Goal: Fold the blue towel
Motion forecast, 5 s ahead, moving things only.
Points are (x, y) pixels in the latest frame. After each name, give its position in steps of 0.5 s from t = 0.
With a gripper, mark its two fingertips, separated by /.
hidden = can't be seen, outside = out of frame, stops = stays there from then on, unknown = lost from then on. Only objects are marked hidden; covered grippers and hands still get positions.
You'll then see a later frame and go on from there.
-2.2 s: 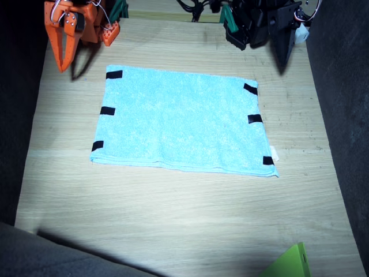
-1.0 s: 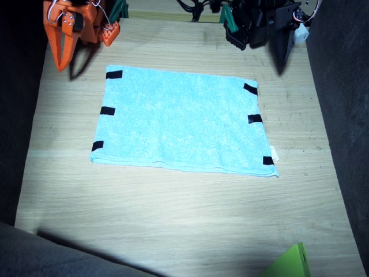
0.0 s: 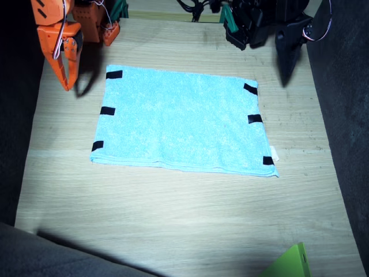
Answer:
blue towel with black tape marks: (183, 121) (183, 121) (183, 121) (183, 121) (183, 121) (183, 121) (183, 121) (186, 121) (193, 121) (200, 121) (204, 121)
left gripper: (66, 90)/(69, 89) (71, 87)/(87, 89) (88, 77)/(105, 78) (101, 76)/(116, 76) (101, 92)/(115, 92) (102, 96)/(114, 96) (106, 91)/(113, 90) (116, 87)/(120, 86) (134, 86)/(139, 84) (153, 84)/(157, 81) (165, 87)/(169, 83)
right gripper: (284, 85)/(285, 84) (278, 94)/(280, 92) (278, 95)/(279, 93) (279, 94)/(280, 92) (278, 93)/(280, 91) stops

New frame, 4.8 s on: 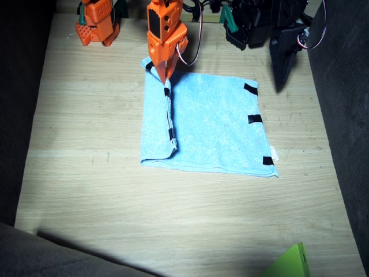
left gripper: (164, 84)/(168, 80) (168, 92)/(171, 88) (172, 98)/(175, 94) (176, 99)/(179, 94) (180, 97)/(183, 90) (179, 93)/(183, 85) (163, 79)/(170, 73) (144, 73)/(153, 68) (138, 76)/(148, 72) (128, 80)/(139, 77) (123, 79)/(134, 76)
right gripper: (277, 91)/(279, 90) (276, 91)/(278, 90) (277, 90)/(278, 89) (276, 90)/(278, 89) (275, 91)/(277, 90) (273, 92)/(277, 90) (272, 93)/(280, 90) (262, 98)/(273, 96) (256, 107)/(270, 107) (256, 113)/(270, 112) (251, 111)/(264, 110)

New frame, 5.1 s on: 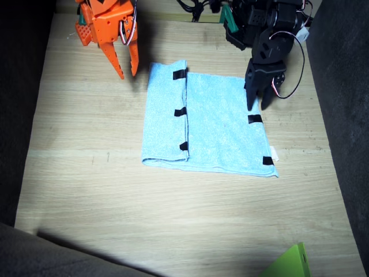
blue towel with black tape marks: (205, 121) (205, 121) (205, 121) (205, 121) (204, 121) (203, 122) (199, 124) (191, 123) (187, 123) (183, 122) (179, 121)
left gripper: (123, 79)/(134, 76) (123, 80)/(135, 76) (126, 82)/(137, 78) (127, 86)/(138, 82) (124, 85)/(135, 81) (117, 77)/(128, 74) (117, 78)/(127, 75) stops
right gripper: (250, 111)/(263, 110) (253, 102)/(265, 101) (254, 104)/(267, 103) (250, 108)/(263, 107) (247, 109)/(258, 107) (246, 109)/(254, 107) (235, 113)/(243, 111) (217, 106)/(223, 106) (201, 103)/(207, 105) (185, 101)/(191, 105) (175, 100)/(187, 109)

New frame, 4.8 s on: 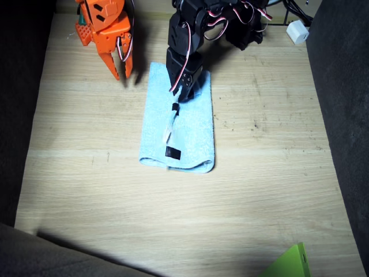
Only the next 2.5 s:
left gripper: (118, 80)/(127, 78) (118, 80)/(128, 78) (118, 80)/(128, 78) (113, 76)/(123, 75) (75, 63)/(79, 62) (60, 66)/(62, 65)
right gripper: (174, 96)/(180, 102) (178, 107)/(198, 121) (181, 106)/(210, 124) (170, 88)/(201, 109) (300, 63)/(314, 68) (299, 65)/(302, 64)

